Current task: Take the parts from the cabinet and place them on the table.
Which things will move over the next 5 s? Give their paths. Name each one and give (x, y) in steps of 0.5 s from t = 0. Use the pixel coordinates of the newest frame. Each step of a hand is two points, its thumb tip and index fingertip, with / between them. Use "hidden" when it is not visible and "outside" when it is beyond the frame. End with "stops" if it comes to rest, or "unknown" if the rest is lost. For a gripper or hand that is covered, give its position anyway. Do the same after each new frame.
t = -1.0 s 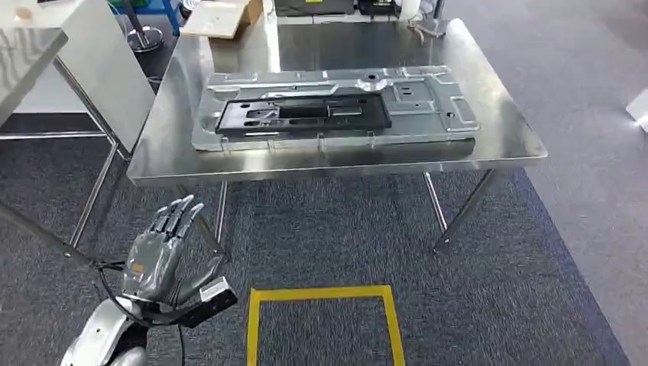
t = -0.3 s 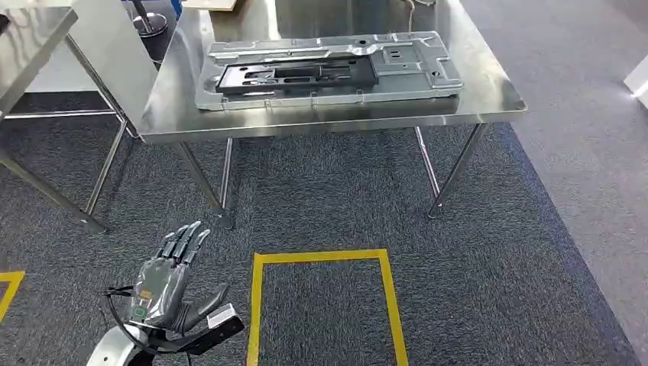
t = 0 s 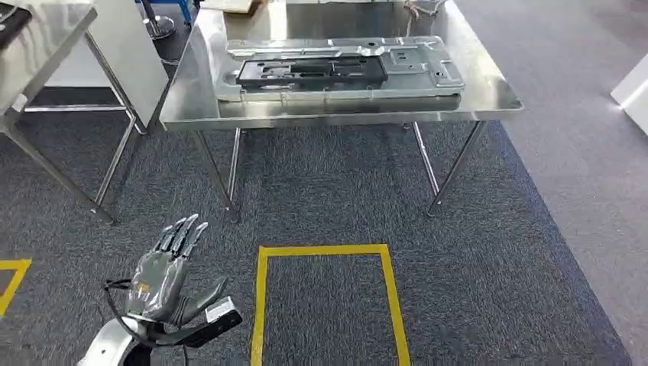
left five-fingered robot hand: (224, 278)/(207, 223) (224, 271)/(207, 218) (221, 263)/(202, 210) (224, 277)/(205, 224) (240, 286)/(222, 232) (201, 311)/(184, 259) (163, 336)/(147, 287) (146, 353)/(130, 316) (137, 364)/(120, 340) stops

